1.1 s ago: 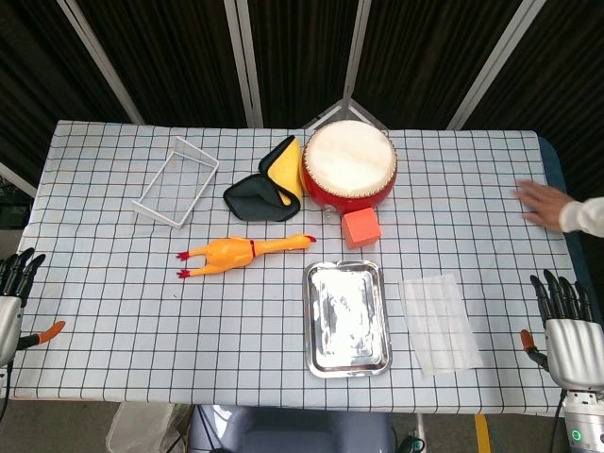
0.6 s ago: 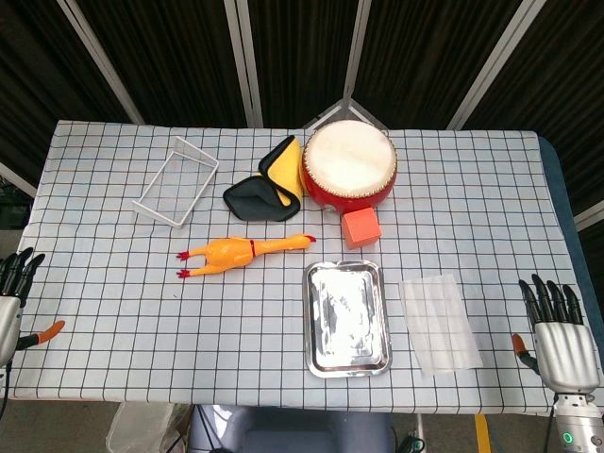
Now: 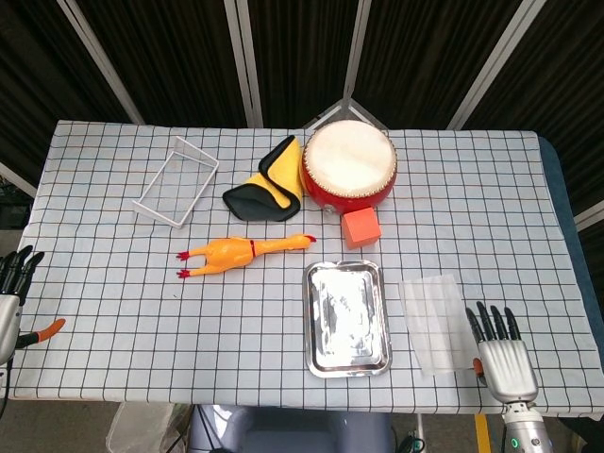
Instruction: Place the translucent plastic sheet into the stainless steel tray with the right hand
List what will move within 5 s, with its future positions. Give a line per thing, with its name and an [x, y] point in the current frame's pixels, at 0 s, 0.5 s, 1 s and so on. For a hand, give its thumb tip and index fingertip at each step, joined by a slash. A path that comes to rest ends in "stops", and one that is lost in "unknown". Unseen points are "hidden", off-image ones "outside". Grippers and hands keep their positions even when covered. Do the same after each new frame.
translucent plastic sheet: [440, 324] [440, 324] [440, 324] [431, 316] [427, 305] [390, 309] [369, 322] [355, 345] [354, 329] [349, 318] [345, 316]
right robot hand: [476, 359]/[467, 309] [485, 366]/[477, 317] [478, 368]/[470, 319] [463, 360]/[461, 340] [447, 344]/[447, 337] [395, 341]/[395, 335] [394, 364]/[393, 359] [394, 378]/[391, 374] [394, 360]/[391, 356] [383, 354]/[380, 348] [377, 352]/[376, 346]

